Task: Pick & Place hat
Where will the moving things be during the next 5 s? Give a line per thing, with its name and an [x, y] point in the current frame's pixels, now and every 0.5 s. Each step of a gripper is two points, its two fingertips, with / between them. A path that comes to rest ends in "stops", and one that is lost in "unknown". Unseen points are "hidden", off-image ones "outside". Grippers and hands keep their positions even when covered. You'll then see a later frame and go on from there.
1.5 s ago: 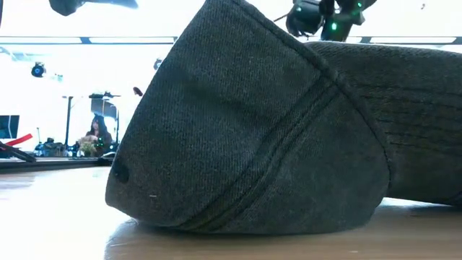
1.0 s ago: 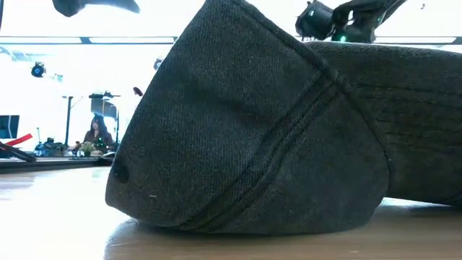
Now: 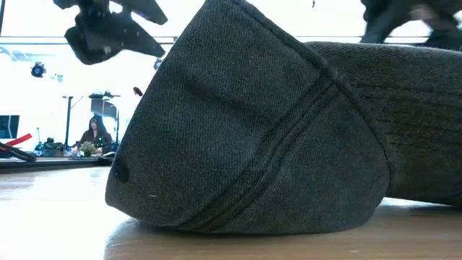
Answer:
dark gray baseball cap: [282, 129] [289, 134] [296, 140] [303, 146] [304, 154] [304, 163] [303, 179] [280, 115] [295, 42] [318, 90] [321, 107]
robot's left gripper: [160, 45]/[162, 15] [173, 109]/[171, 86] [171, 174]/[165, 160] [181, 182]/[180, 163] [190, 187]/[194, 172] [204, 183]/[212, 167] [212, 172]/[222, 156] [191, 9]/outside outside outside outside
robot's right gripper: [358, 71]/[387, 95] outside outside [445, 120]/outside [427, 89]/outside [372, 163]/[419, 197] [372, 170]/[381, 178] [327, 58]/[328, 59] [322, 10]/[322, 10] [338, 64]/[338, 64] [334, 79]/[335, 80]

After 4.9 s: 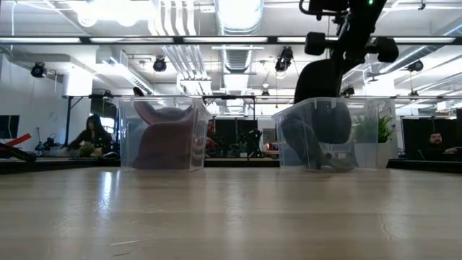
dark gray baseball cap: [321, 105] [320, 112] [319, 119] [318, 126] stops
robot's left gripper: outside outside outside outside [118, 0]/outside [114, 17]/outside [123, 71]/[114, 55] [126, 76]/[119, 61] [123, 76]/[115, 65] [114, 63]/[105, 55] [114, 63]/[104, 54]
robot's right gripper: [335, 76]/[336, 76] [326, 106]/[332, 106] [297, 59]/[310, 64] [284, 9]/[292, 25] outside/[289, 9] outside/[305, 16] [313, 30]/[311, 48] [319, 48]/[317, 64] stops

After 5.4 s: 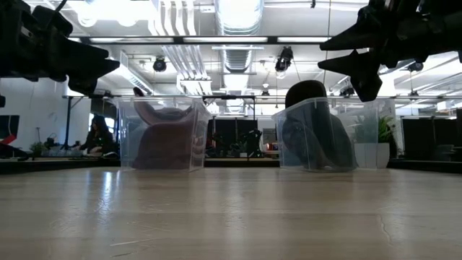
robot's right gripper: [319, 49]/[317, 64] [340, 69]/[333, 81] [362, 7]/[350, 21] [389, 9]/[373, 23] [400, 29]/[383, 40] [399, 35]/[382, 44] [396, 44]/[380, 55] stops

